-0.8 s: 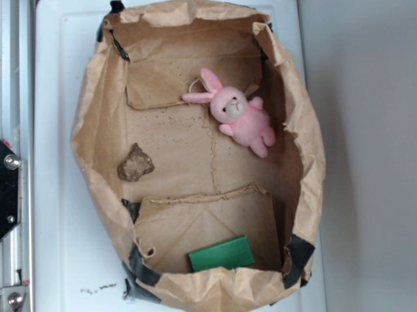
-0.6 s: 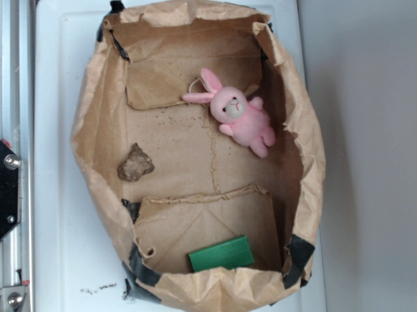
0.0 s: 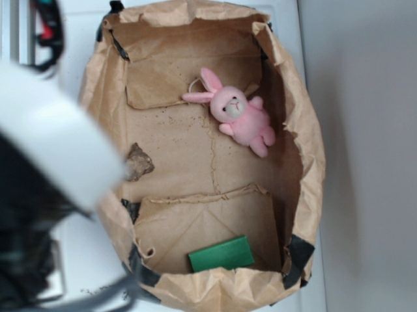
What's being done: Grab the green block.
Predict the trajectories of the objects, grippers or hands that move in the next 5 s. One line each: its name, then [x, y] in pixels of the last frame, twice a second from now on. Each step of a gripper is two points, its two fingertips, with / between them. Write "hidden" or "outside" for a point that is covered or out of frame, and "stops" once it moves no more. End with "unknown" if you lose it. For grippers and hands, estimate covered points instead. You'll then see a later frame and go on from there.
black robot gripper: outside [190, 192]/[177, 116] [198, 204]/[186, 138] [211, 233]/[200, 176] [214, 240]/[203, 185] [215, 247]/[205, 193] [221, 260]/[212, 207] [226, 270]/[217, 219] [226, 274]/[216, 225] [222, 278]/[214, 237] [221, 279]/[213, 241]

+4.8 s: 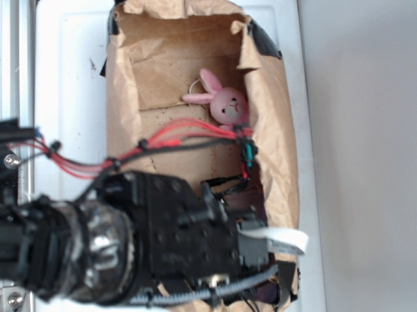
green block: hidden hidden [218, 261] [217, 261] [216, 261] hidden hidden [215, 224] [223, 197] hidden [182, 148]
black robot gripper: [220, 279]/[212, 244] [223, 278]/[215, 236] [227, 276]/[217, 227] [228, 276]/[218, 229] [228, 278]/[219, 239] [226, 276]/[218, 241] [223, 274]/[217, 244] [234, 237]/[225, 204] [241, 195]/[230, 158] [226, 174]/[217, 134] [205, 166]/[197, 124]

